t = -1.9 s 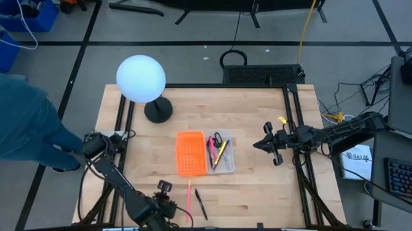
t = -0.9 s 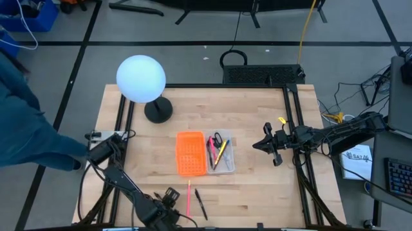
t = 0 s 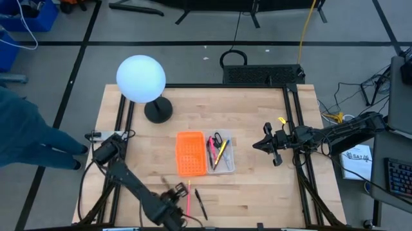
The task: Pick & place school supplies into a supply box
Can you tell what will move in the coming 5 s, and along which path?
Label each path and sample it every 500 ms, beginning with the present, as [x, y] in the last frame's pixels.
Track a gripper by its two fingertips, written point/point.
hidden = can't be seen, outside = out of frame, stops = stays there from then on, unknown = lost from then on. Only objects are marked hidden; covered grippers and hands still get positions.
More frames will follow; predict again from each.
black pen: [171, 191] [202, 164] hidden hidden hidden [207, 149] stops
robot's left gripper: [173, 196]/[171, 197] [202, 169]/[201, 169] [210, 155]/[209, 155] [210, 153]/[209, 153] [211, 151]/[206, 151] [211, 157]/[209, 158] [191, 178]/[191, 178] [177, 159]/[177, 159] [170, 152]/[170, 153] [169, 156]/[169, 158] [169, 156]/[169, 158]
robot's right gripper: [252, 145]/[252, 145] [252, 145]/[252, 145] [252, 144]/[252, 144] [252, 144]/[252, 144] [252, 144]/[252, 144] [252, 144]/[252, 144] [252, 146]/[252, 146] [250, 148]/[250, 148] [232, 173]/[232, 173] [199, 206]/[199, 206] [201, 203]/[203, 202]

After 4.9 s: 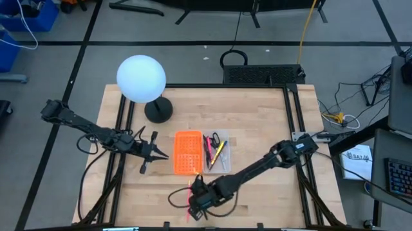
robot's left gripper: [169, 157]/[168, 159] [170, 150]/[170, 152] [172, 143]/[172, 145] [172, 144]/[172, 146] [172, 145]/[172, 147] [172, 145]/[172, 147] [170, 154]/[170, 156] [170, 154]/[169, 156] [170, 153]/[170, 155] [177, 155]/[177, 156] [194, 191]/[193, 193]
robot's right gripper: [199, 204]/[200, 203] [197, 205]/[203, 201] [201, 202]/[206, 198] [209, 196]/[214, 194] [212, 193]/[214, 191] [201, 198]/[201, 198] [200, 189]/[200, 189] [227, 170]/[227, 170] [251, 152]/[251, 152] [257, 147]/[257, 147] [258, 146]/[258, 146]

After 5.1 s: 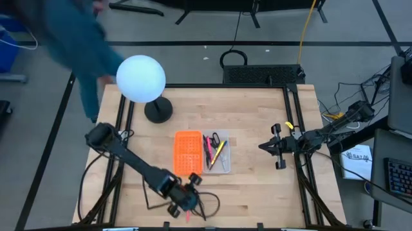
black pen: [200, 205] [200, 205] [200, 205] [202, 199] [204, 188] [205, 182] hidden [207, 152] [205, 150] stops
robot's left gripper: [197, 197]/[195, 199] [202, 204]/[197, 209] [204, 202]/[198, 207] [198, 202]/[198, 202] [198, 193]/[197, 193] [209, 172]/[208, 172] [212, 153]/[211, 153] [203, 144]/[202, 144] [206, 148]/[200, 149] [197, 172]/[191, 175] [190, 183]/[184, 184]

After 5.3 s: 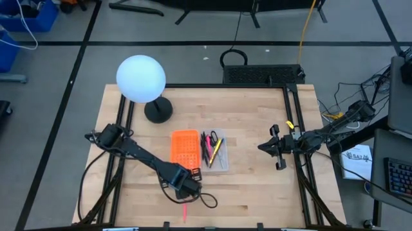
pink pencil: [185, 201] [186, 201] [187, 201] [189, 201] [187, 201] [191, 206] [204, 184] [217, 161] [221, 152] [222, 149] [221, 148]
robot's left gripper: [187, 177]/[181, 178] [189, 182]/[183, 183] [189, 185]/[183, 186] [188, 183]/[183, 184] [187, 184]/[185, 185] [191, 188]/[190, 188] [209, 173]/[209, 173] [220, 147]/[219, 147] [224, 141]/[223, 141] [221, 135]/[221, 135] [218, 133]/[217, 133]

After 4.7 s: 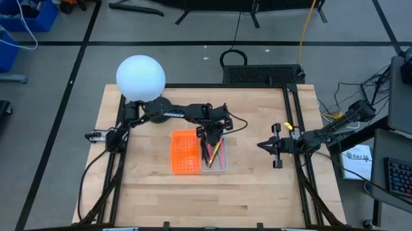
robot's left gripper: [220, 134]/[220, 134] [219, 132]/[216, 132] [224, 130]/[220, 131] [188, 136]/[188, 136] [168, 143]/[168, 143] [159, 147]/[159, 147] [159, 146]/[159, 146] [149, 141]/[149, 141] [159, 140]/[159, 140] [161, 145]/[161, 145] [162, 145]/[162, 145]

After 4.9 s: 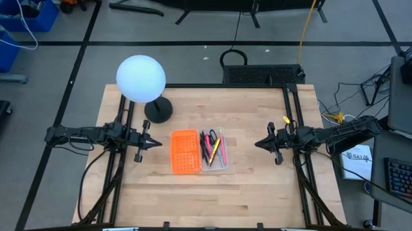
robot's right gripper: [254, 145]/[254, 145] [253, 137]/[253, 137] [253, 134]/[253, 134] [259, 140]/[259, 140] [261, 135]/[261, 135] stops

